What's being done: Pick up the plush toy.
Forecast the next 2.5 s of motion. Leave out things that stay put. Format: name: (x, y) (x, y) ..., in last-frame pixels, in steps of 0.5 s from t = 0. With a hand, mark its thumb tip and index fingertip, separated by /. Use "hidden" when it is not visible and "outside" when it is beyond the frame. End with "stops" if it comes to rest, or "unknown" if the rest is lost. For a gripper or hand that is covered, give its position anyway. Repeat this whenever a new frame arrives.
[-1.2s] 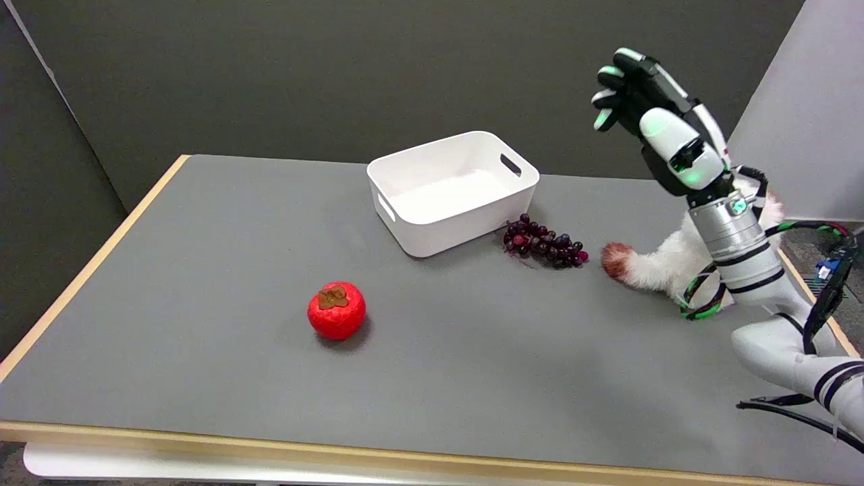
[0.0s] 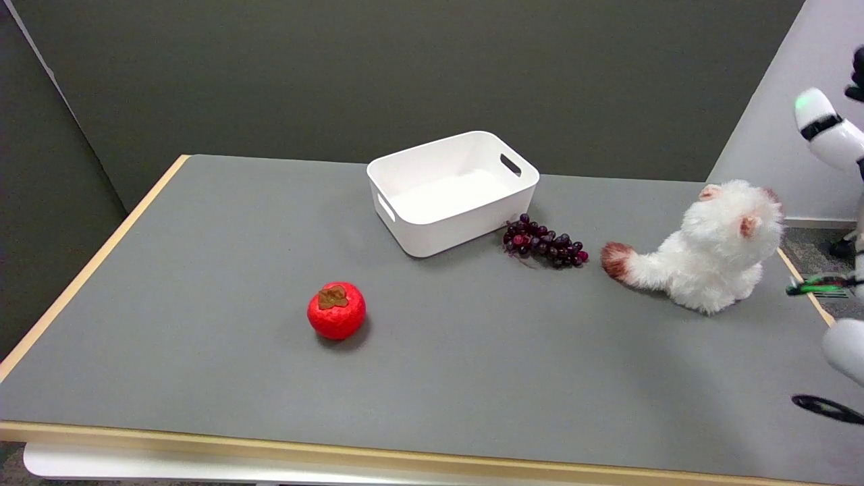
white plush cat: (709, 252) (709, 252) (709, 252) (706, 254) (688, 249) (675, 240)
robot hand: (806, 94)/(861, 49) (786, 147)/(834, 108) (745, 190)/(798, 157) (716, 212)/(760, 190) (682, 214)/(727, 193) (659, 209)/(707, 177)

